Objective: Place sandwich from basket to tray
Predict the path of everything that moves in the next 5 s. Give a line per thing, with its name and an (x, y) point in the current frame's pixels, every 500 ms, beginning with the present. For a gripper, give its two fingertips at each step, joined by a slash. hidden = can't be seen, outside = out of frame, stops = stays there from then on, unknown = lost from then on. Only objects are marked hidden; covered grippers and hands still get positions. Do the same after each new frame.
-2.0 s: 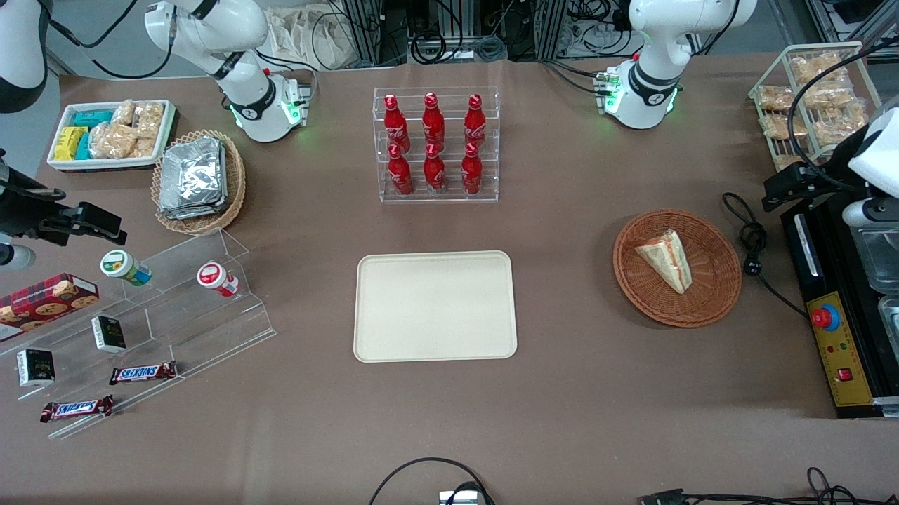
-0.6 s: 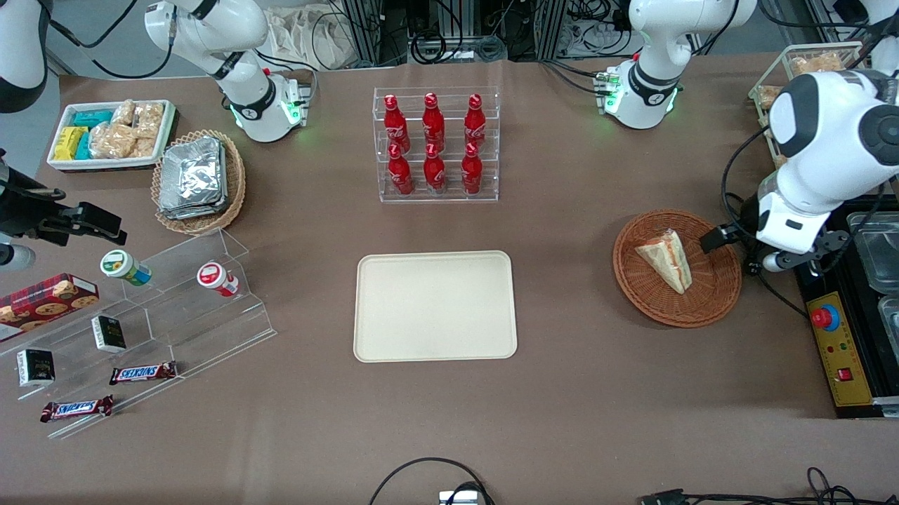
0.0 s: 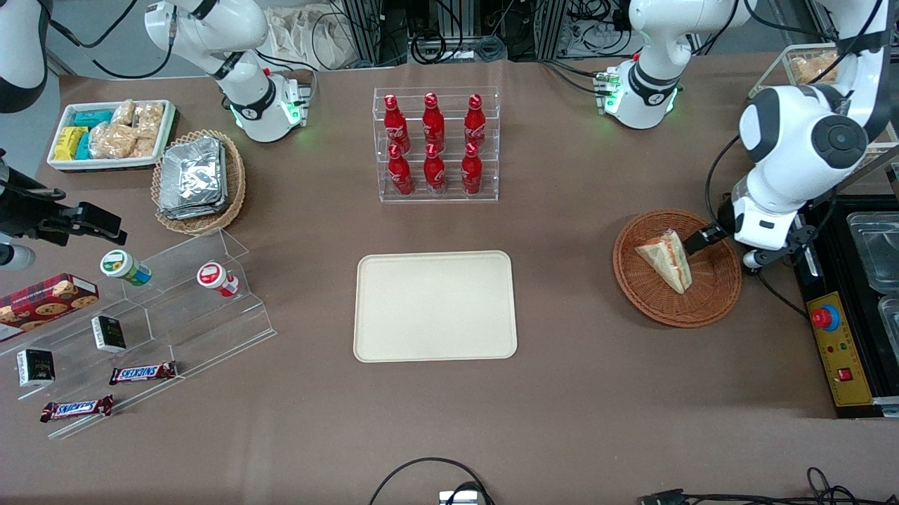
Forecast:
triangular sandwich: (667, 260) (667, 260) (667, 260) (667, 260) (667, 260) (667, 260) (668, 261) (680, 257) (668, 259) (653, 261) (610, 267)
gripper: (690, 251)/(724, 232) (674, 250)/(705, 232) (668, 253)/(696, 234) (658, 259)/(686, 240) (652, 261)/(678, 243) (654, 258)/(667, 250) (656, 254)/(669, 248) (675, 242)/(692, 239) (673, 243)/(698, 241) (643, 240)/(665, 240) (603, 244)/(623, 247)

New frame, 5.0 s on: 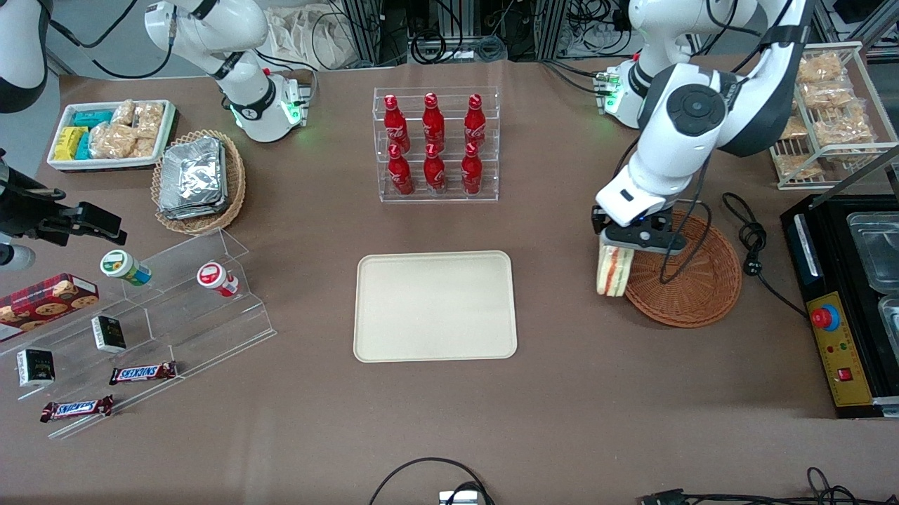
triangular sandwich: (614, 265) (571, 283) (533, 291) (507, 296) (501, 297) (493, 296) (485, 295) stops
gripper: (607, 243)/(627, 246) (564, 261)/(583, 263) (527, 271)/(544, 272) (503, 276)/(519, 277) (495, 281)/(510, 282) (481, 281)/(496, 282) (479, 281)/(494, 282) (477, 280)/(494, 281) (470, 278)/(503, 280) (468, 288)/(506, 286) (495, 309)/(538, 299)

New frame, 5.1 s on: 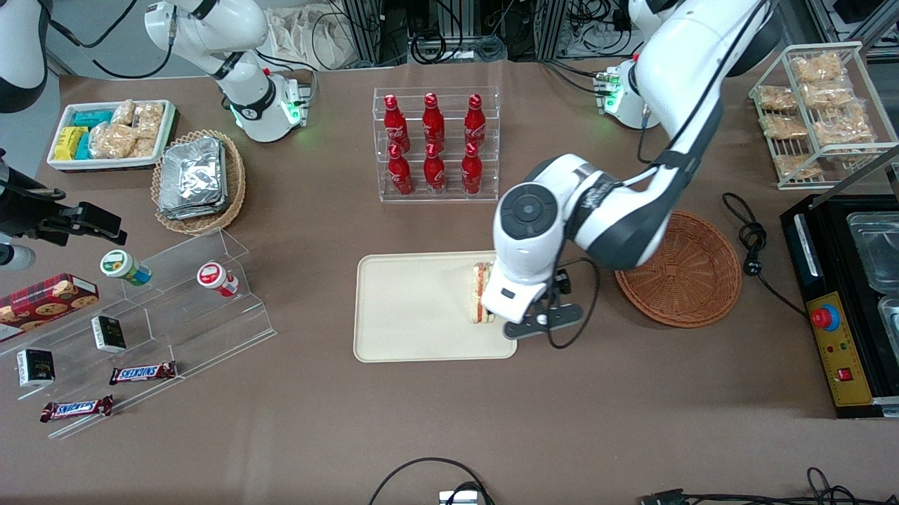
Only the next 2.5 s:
gripper: (506, 313)/(551, 301) (591, 319)/(637, 295) (643, 306)/(693, 282) (688, 271)/(743, 255) (740, 224)/(801, 217) (776, 191)/(841, 192)

